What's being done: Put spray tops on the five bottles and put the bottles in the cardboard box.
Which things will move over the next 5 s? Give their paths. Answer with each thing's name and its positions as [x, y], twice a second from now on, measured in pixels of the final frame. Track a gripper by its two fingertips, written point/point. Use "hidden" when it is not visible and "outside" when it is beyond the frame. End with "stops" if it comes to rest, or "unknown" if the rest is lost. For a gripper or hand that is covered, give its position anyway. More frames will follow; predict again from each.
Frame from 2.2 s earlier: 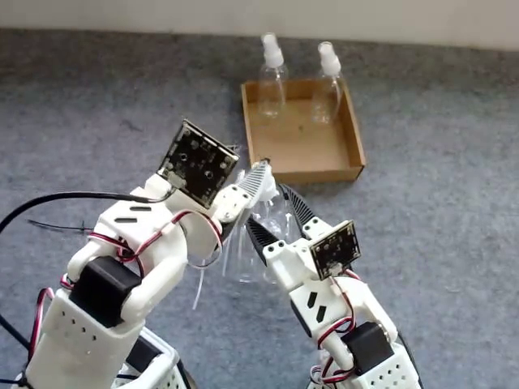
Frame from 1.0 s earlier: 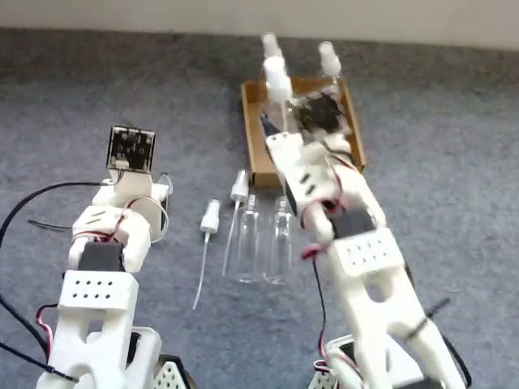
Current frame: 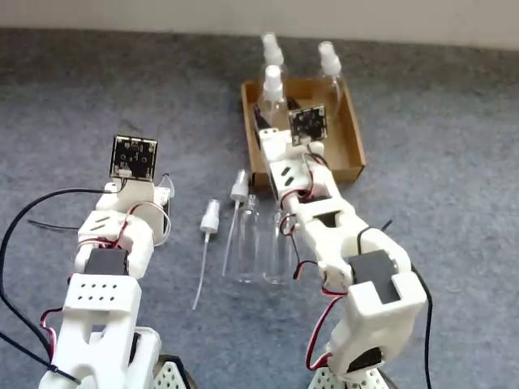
clear plastic bottle: [273, 120] [275, 113] [275, 112] [275, 113] [277, 113] [281, 115] [287, 123] stops
white spray top: [273, 92] [275, 86] [275, 84] [276, 85] [280, 84] [285, 85] [291, 95] stops
right gripper: [255, 105]/[289, 98] [257, 99]/[290, 91] [257, 98]/[290, 89] [257, 98]/[291, 89] [261, 96]/[295, 89] [265, 94]/[301, 89] [266, 95]/[311, 90] [266, 84]/[315, 81] [260, 100]/[309, 96] [243, 215]/[284, 199] [270, 239]/[306, 229]

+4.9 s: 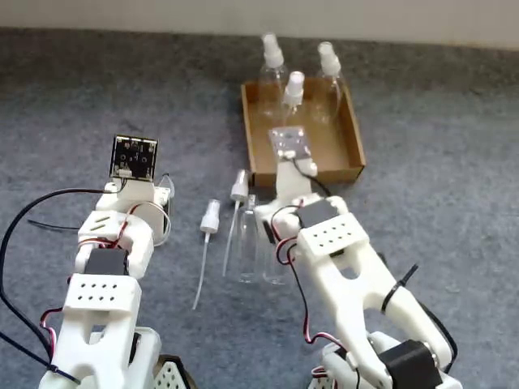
clear plastic bottle: [279, 242] [308, 248] [378, 257] [420, 262] [427, 262] [433, 262] [434, 262] [434, 259] [431, 250] hidden hidden
white spray top: [207, 241] [207, 241] [207, 241] [207, 241] [207, 241] [207, 241] [196, 242] [186, 244] stops
left gripper: [167, 175]/[142, 174] [168, 177]/[142, 176] [174, 183]/[149, 181] [186, 192]/[162, 188] [199, 199]/[176, 194] [213, 206]/[190, 200] [213, 214]/[198, 209] [202, 217]/[190, 213] stops
right gripper: [264, 237]/[301, 225] [295, 251]/[326, 243] [364, 260]/[394, 260] [405, 263]/[436, 267] [411, 262]/[441, 267] [416, 261]/[447, 267] [418, 261]/[448, 267] [418, 260]/[448, 266] [415, 250]/[447, 255] [412, 244]/[444, 247] [412, 237]/[444, 239]

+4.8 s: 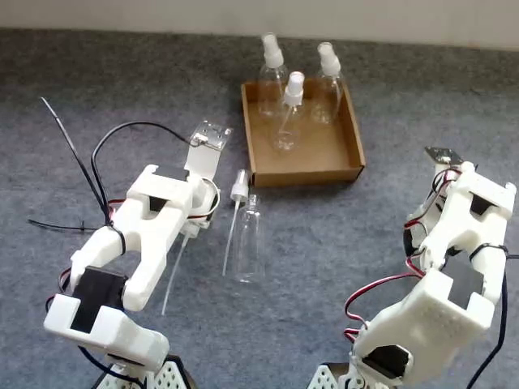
clear plastic bottle: hidden hidden hidden hidden [339, 190] [302, 210] [302, 213] [299, 214] [298, 217] stops
white spray top: [183, 245] [183, 245] [179, 227] [171, 196] [169, 153] [210, 84] [289, 95] [311, 96] [312, 115] [302, 160] [297, 190]
left gripper: [199, 218]/[187, 214] [199, 218]/[187, 214] [194, 193]/[181, 189] [187, 152]/[172, 148] [186, 96]/[165, 92] [233, 17]/[199, 11] [322, 35]/[290, 25] [347, 33]/[317, 23] [345, 66]/[320, 56] [325, 132]/[301, 122] [321, 159]/[296, 145]
right gripper: [410, 241]/[442, 242] [415, 232]/[447, 235] [395, 217]/[428, 217] [357, 197]/[393, 193] [317, 184]/[356, 175] [275, 197]/[315, 182] [276, 197]/[316, 181] [273, 198]/[312, 180] [272, 203]/[309, 185] stops

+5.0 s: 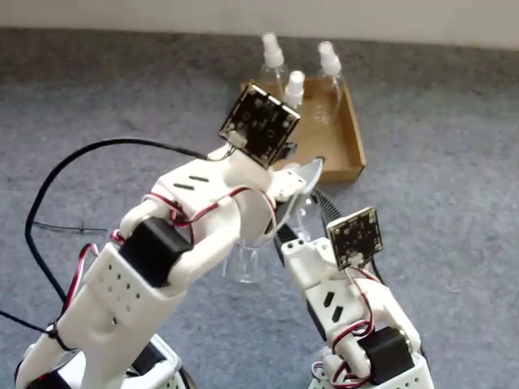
clear plastic bottle: [299, 218] [299, 218] [299, 218] [299, 209] [289, 165] [285, 127] [285, 135] [280, 147] [278, 146] [278, 148] [277, 151]
white spray top: [297, 190] [297, 196] [297, 196] [302, 185] [287, 138] [281, 99] [283, 109] [279, 121] [279, 121] [280, 124] [278, 127]
left gripper: [321, 159]/[296, 145] [307, 160]/[281, 146] [298, 149]/[269, 136] [170, 152]/[141, 150] [164, 170]/[138, 168] [159, 185]/[135, 183] stops
right gripper: [272, 206]/[311, 188] [272, 205]/[309, 188] [272, 207]/[311, 188] [276, 186]/[321, 173] [263, 142]/[305, 132] [259, 106]/[298, 98] [264, 115]/[300, 111] [262, 126]/[296, 122] [260, 126]/[296, 122] [262, 127]/[301, 121] [263, 118]/[309, 114]

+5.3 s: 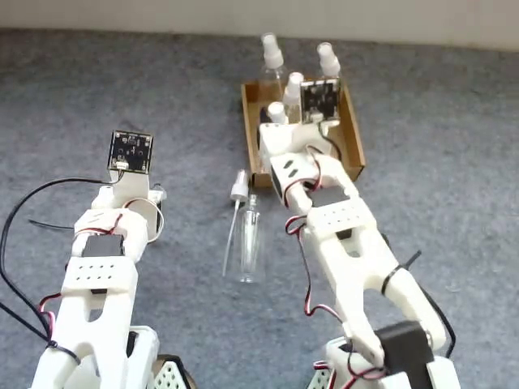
clear plastic bottle: [249, 241] [249, 241] [249, 241] [251, 241] [268, 244] [337, 245] [414, 244] stops
white spray top: [236, 209] [236, 209] [236, 209] [232, 209] [230, 208] [230, 208] [230, 208] [230, 208] [230, 208] [230, 208] [228, 202]
left gripper: [159, 185]/[135, 183] [159, 185]/[135, 183] [159, 185]/[135, 183] [159, 185]/[135, 183] [159, 185]/[135, 183] [165, 190]/[141, 187] [181, 193]/[158, 189] [221, 179]/[200, 172] [241, 177]/[220, 169] [246, 182]/[227, 174] [245, 181]/[230, 174]
right gripper: [263, 109]/[311, 105] [261, 148]/[309, 138] [235, 230]/[272, 213] [234, 253]/[265, 238] [255, 257]/[283, 245] [324, 256]/[353, 252] [399, 254]/[430, 259] [398, 258]/[430, 261] stops

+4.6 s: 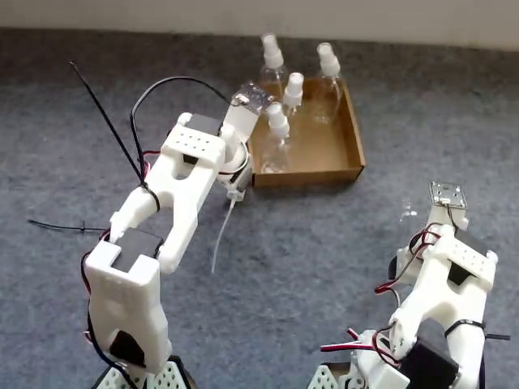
clear plastic bottle: [414, 244] [414, 244] [414, 244] [414, 244] [405, 250] [418, 235] [408, 211] [411, 202] [413, 180] [373, 184] [295, 211]
white spray top: [230, 208] [228, 200] [216, 193] [189, 190] [175, 224] [174, 224] [168, 222] [167, 222] [166, 219] [160, 185] [175, 120]
left gripper: [247, 183]/[228, 175] [244, 181]/[230, 174] [232, 178]/[220, 172] [202, 174]/[189, 170] [187, 204]/[174, 201] [185, 204]/[172, 201] [178, 201]/[164, 199] [177, 201]/[164, 198] [176, 198]/[162, 196] [174, 164]/[156, 161] [198, 98]/[170, 92]
right gripper: [397, 259]/[430, 261] [397, 259]/[430, 261] [397, 259]/[430, 261] [397, 259]/[430, 261] [392, 265]/[423, 258] [406, 244]/[436, 236] [393, 220]/[423, 212] [395, 213]/[425, 205] [394, 187]/[427, 180] [350, 186]/[386, 175] [267, 209]/[305, 189]

